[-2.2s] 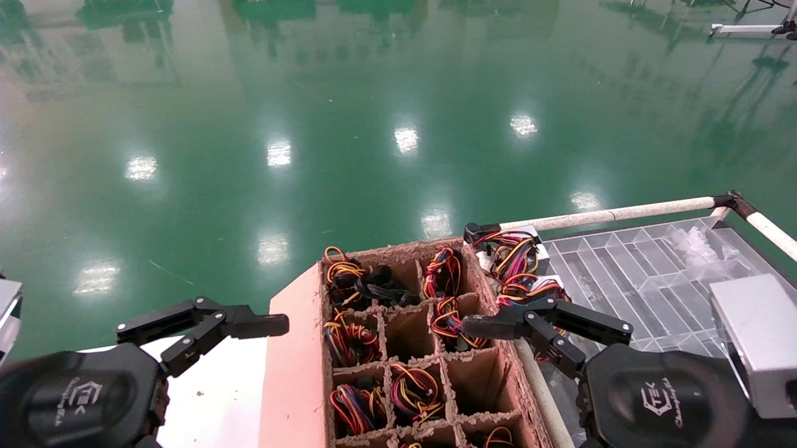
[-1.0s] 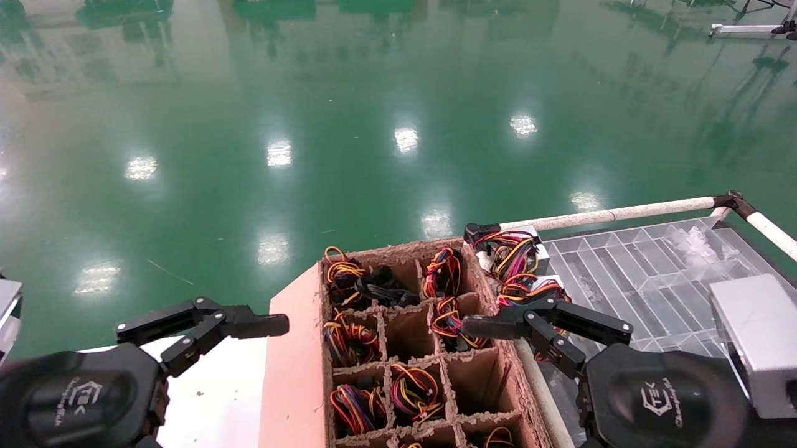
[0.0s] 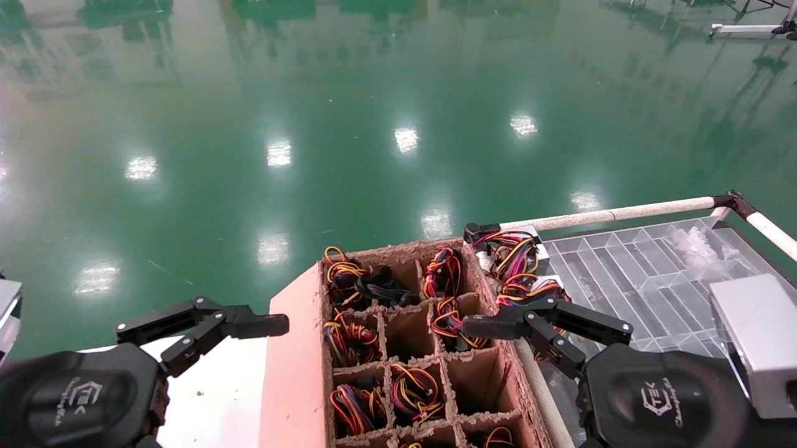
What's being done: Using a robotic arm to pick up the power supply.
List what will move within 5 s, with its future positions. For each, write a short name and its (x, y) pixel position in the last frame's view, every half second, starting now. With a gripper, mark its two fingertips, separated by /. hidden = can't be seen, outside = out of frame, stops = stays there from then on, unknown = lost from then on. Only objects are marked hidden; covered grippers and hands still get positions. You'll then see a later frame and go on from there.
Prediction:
grey power supply with colored wires: (457, 343) (457, 343) (457, 343) (457, 343) (457, 343) (457, 343) (457, 342) (457, 336) (477, 289) (510, 217) (544, 145)
robot's left gripper: outside/(285, 325) outside/(288, 327) (297, 440)/(298, 341) (308, 406)/(307, 365) (309, 389)/(309, 380) (310, 388)/(309, 381) (310, 388)/(309, 381) (310, 389)/(309, 380) (308, 403)/(308, 368) (298, 437)/(299, 343) outside/(288, 328)
robot's right gripper: outside/(470, 356) outside/(470, 356) outside/(471, 355) (452, 415)/(465, 335) (447, 371)/(462, 314) (446, 351)/(459, 306) (449, 336)/(457, 312) (450, 324)/(452, 317) (448, 282)/(450, 279) (447, 209)/(449, 206) (537, 91)/(540, 88)

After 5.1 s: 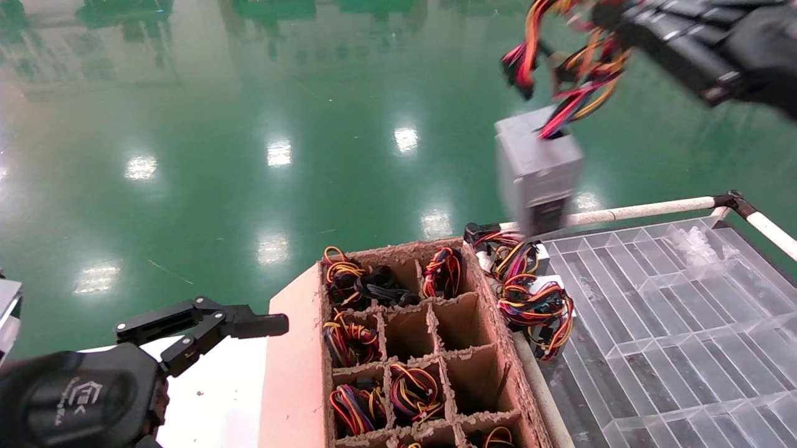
grey power supply with colored wires: (550, 131) (579, 204) (607, 277) (615, 334) (557, 326) (564, 333) (580, 340) (590, 343) (585, 347) (576, 357) (569, 361)
robot's right gripper: (570, 70)/(574, 66) (701, 118)/(704, 115) (733, 217)/(736, 214) (651, 272)/(653, 269) (577, 280)/(578, 278) (575, 290)/(577, 288) (607, 299)/(608, 297) (624, 306)/(626, 305) (611, 303)/(615, 300) (572, 294)/(583, 280) (548, 306)/(566, 270)

